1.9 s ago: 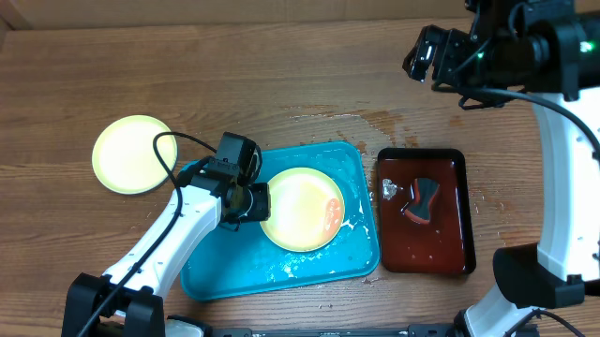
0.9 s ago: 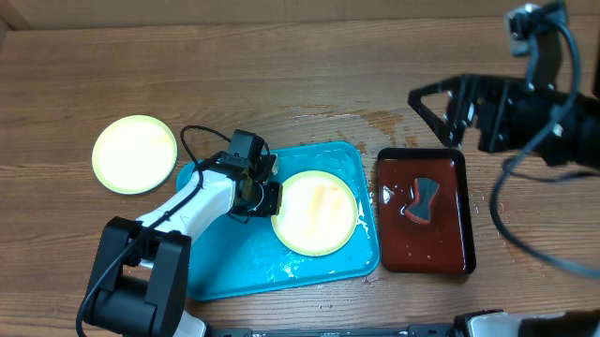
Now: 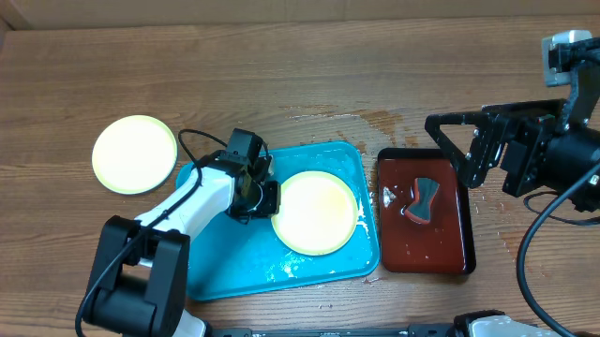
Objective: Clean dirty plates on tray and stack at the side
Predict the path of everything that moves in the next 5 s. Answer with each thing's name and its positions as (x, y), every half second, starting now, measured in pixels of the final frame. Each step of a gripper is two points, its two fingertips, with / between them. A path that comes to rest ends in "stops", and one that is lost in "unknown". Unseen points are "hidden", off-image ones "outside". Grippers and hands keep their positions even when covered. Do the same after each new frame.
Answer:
pale yellow plate: (314, 213) (329, 185) (344, 156) (375, 152) (395, 165) (417, 153) (424, 150) (421, 153) (417, 156) (415, 157) (393, 160)
robot's left gripper: (274, 210)/(274, 210) (265, 175)/(265, 175) (296, 149)/(296, 149) (334, 141)/(334, 141) (357, 148)/(358, 148) (386, 143)/(386, 143) (399, 133)/(399, 133) (409, 143)/(409, 143) (409, 142)/(409, 142) (408, 142)/(408, 142) (388, 147)/(388, 147)
robot's right gripper: (432, 111)/(481, 104) (455, 96)/(516, 96) (480, 84)/(547, 94) (521, 58)/(595, 71) (556, 84)/outside (556, 84)/outside (556, 83)/outside (556, 83)/outside stops

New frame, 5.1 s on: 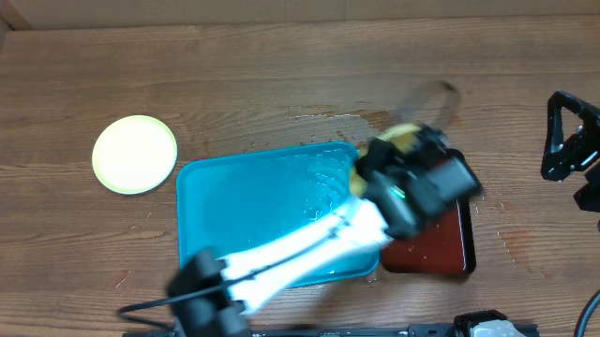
pale yellow plate: (387, 161) (283, 112) (201, 140) (119, 168) (124, 172) (129, 158) (129, 158) (133, 154) stops
robot's left gripper: (368, 141)/(368, 141) (233, 120)/(234, 120) (170, 183)/(171, 183) (106, 208)/(106, 208) (119, 208)/(119, 208) (112, 195)/(112, 195) (105, 203)/(111, 181) (110, 188)/(113, 181) (109, 169)/(119, 150) (111, 109)/(142, 99) (89, 119)/(143, 120)
robot's right gripper: (551, 85)/outside (525, 96)/(598, 111) (474, 80)/(538, 94) (447, 76)/(505, 88) (446, 76)/(504, 88) (446, 76)/(503, 89) (446, 76)/(503, 89) (444, 77)/(501, 89) (444, 70)/(507, 66) (501, 38)/(592, 15) outside

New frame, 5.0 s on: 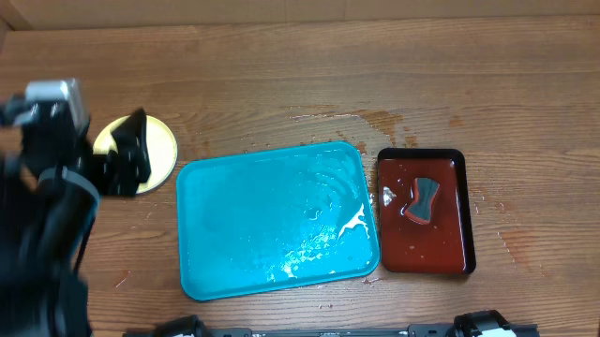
robot's left gripper: (89, 119)/(143, 120) (71, 158)/(151, 163) (69, 159)/(155, 164) (71, 160)/(156, 166) (78, 169)/(161, 173) (117, 169)/(192, 188) (121, 163)/(198, 190) (127, 140)/(208, 190) (148, 152)/(231, 221) (143, 169)/(221, 205) (148, 184)/(196, 188)

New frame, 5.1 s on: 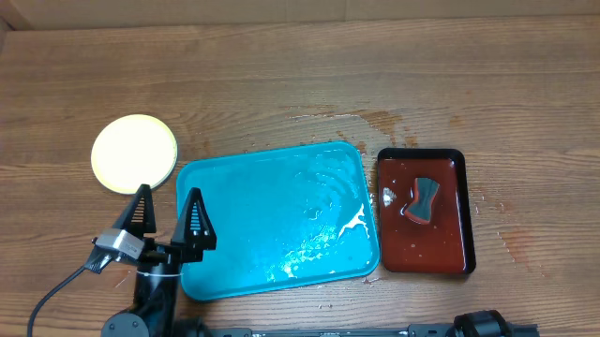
robot's left gripper: (149, 185)/(194, 188) (155, 186)/(192, 184) (158, 196)/(192, 185) (162, 206)/(196, 191) stops
robot's right gripper: outside outside outside outside outside outside outside (596, 292)/outside (509, 183)/(592, 164) (455, 179)/(518, 158) (446, 191)/(505, 170)

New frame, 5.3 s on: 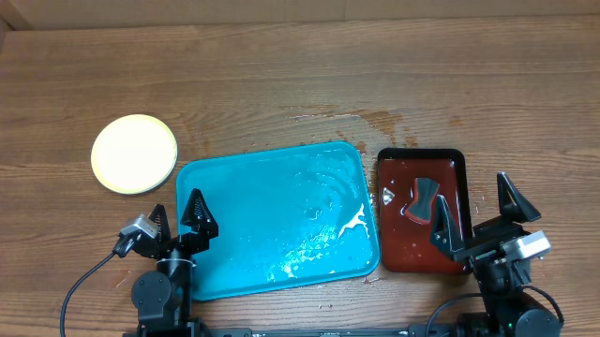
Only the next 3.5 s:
robot's right gripper: (441, 191)/(498, 171) (438, 186)/(491, 174) (428, 193)/(473, 188) stops

